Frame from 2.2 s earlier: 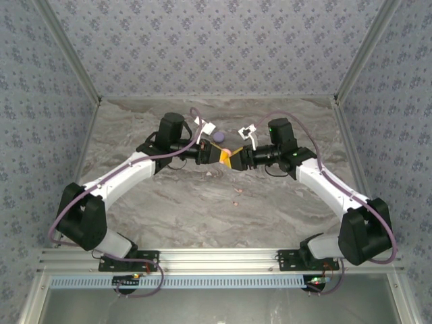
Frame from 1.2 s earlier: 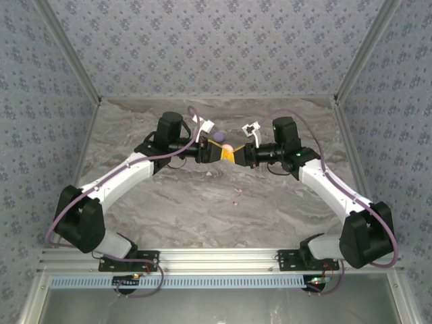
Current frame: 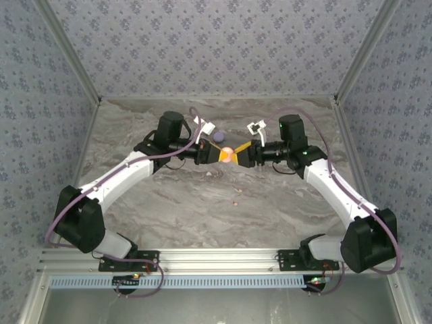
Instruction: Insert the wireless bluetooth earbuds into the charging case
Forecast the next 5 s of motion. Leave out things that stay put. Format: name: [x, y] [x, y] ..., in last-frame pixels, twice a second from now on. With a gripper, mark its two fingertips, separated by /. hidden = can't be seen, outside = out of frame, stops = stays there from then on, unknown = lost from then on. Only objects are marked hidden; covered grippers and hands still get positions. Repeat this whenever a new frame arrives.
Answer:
pink charging case: [227, 155] [228, 153] [229, 152] [229, 148] [228, 146] [227, 146] [228, 146] [227, 149] [226, 154] [226, 156] [225, 159]
robot's right gripper: [231, 157]/[235, 153] [230, 157]/[232, 156] [233, 153]/[234, 152] [233, 149]/[234, 148] [232, 148]/[233, 147] [231, 147]/[232, 146] [231, 147]/[232, 146] [232, 149]/[236, 145] [231, 158]/[239, 151] stops

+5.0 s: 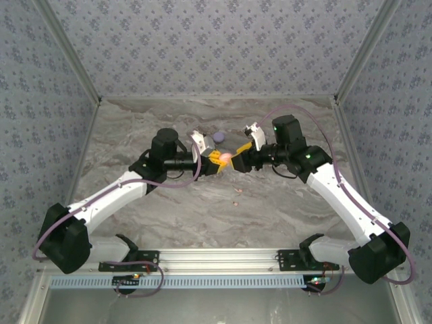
pink charging case: [225, 159] [226, 160] [226, 159] [222, 160] [216, 164] [213, 167] stops
robot's left gripper: [224, 160]/[225, 164] [224, 164]/[225, 167] [223, 161]/[225, 165] [219, 162]/[221, 165] [212, 168]/[214, 171] [211, 170]/[212, 172] stops
robot's right gripper: [230, 160]/[238, 152] [232, 156]/[241, 149] [233, 154]/[244, 147] [241, 159]/[253, 154] [241, 183]/[250, 180] [237, 194]/[241, 193] [237, 192]/[241, 191] [236, 187]/[240, 186] [233, 186]/[242, 184] [232, 185]/[239, 184] [231, 182]/[236, 180]

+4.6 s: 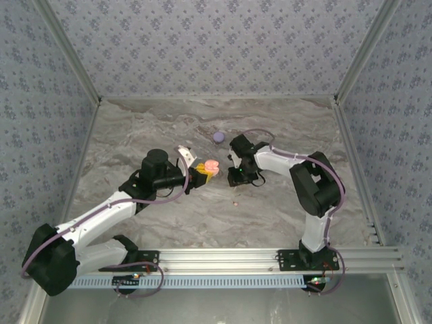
robot's right gripper: [232, 184]/[238, 183] [231, 183]/[237, 181] [230, 184]/[237, 181] [230, 185]/[237, 182] [229, 185]/[236, 182] [230, 185]/[234, 183] [235, 183]/[239, 181] [235, 182]/[244, 178] [236, 178]/[245, 177] [237, 181]/[244, 179] [237, 183]/[244, 182]

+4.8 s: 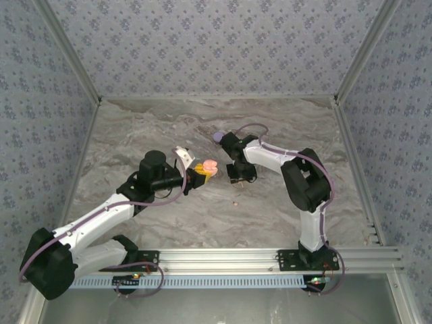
pink charging case: [210, 167] [210, 167] [210, 167] [211, 168] [211, 168] [211, 169] [211, 171] [212, 171] [214, 171] [217, 169] [220, 167]
robot's left gripper: [207, 171]/[209, 173] [207, 171]/[209, 174] [208, 171]/[209, 174] [208, 171]/[210, 174] [209, 172]/[211, 175] [208, 172]/[210, 175] [208, 173]/[210, 175] [209, 174]/[212, 175] [213, 174]/[215, 176] [217, 172]/[220, 173] [219, 171]/[221, 172]
robot's right gripper: [236, 181]/[244, 180] [236, 182]/[243, 181] [237, 182]/[243, 181] [238, 182]/[243, 181] [238, 181]/[243, 180] [236, 178]/[240, 177] [238, 176]/[242, 175] [236, 171]/[240, 170] [232, 164]/[236, 163] [227, 157]/[230, 157] [224, 154]/[228, 154]

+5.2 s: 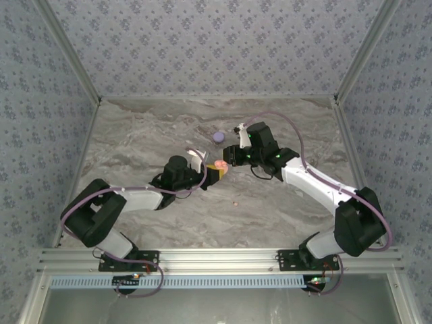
pink charging case: [221, 167] [223, 164] [222, 163] [222, 162] [222, 161] [221, 161] [221, 160] [217, 160] [212, 162] [207, 163] [206, 163]
pink earbud: hidden hidden hidden hidden hidden hidden hidden [219, 159] [214, 161] [210, 162] [209, 163]
robot's left gripper: [220, 170]/[222, 171] [222, 167]/[224, 168] [221, 165]/[223, 166] [221, 164]/[224, 165] [221, 163]/[223, 164] [221, 163]/[223, 164] [221, 163]/[223, 165] [216, 163]/[218, 165] [208, 163]/[211, 166] [205, 167]/[207, 169] [204, 167]/[207, 169]
robot's right gripper: [223, 154]/[227, 154] [222, 155]/[226, 154] [222, 155]/[226, 154] [222, 155]/[226, 154] [221, 155]/[225, 155] [219, 157]/[225, 156] [220, 158]/[230, 156] [230, 157]/[240, 155] [242, 174]/[253, 172] [238, 201]/[246, 198] [231, 211]/[236, 209]

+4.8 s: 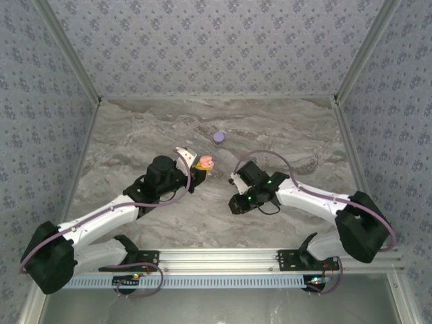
robot's right gripper: [232, 209]/[237, 207] [231, 210]/[235, 209] [234, 204]/[238, 203] [236, 201]/[240, 199] [236, 196]/[240, 195] [231, 193]/[243, 191] [230, 196]/[241, 196] [231, 195]/[238, 195] [232, 195]/[238, 194] [230, 194]/[239, 193] [230, 192]/[238, 192]

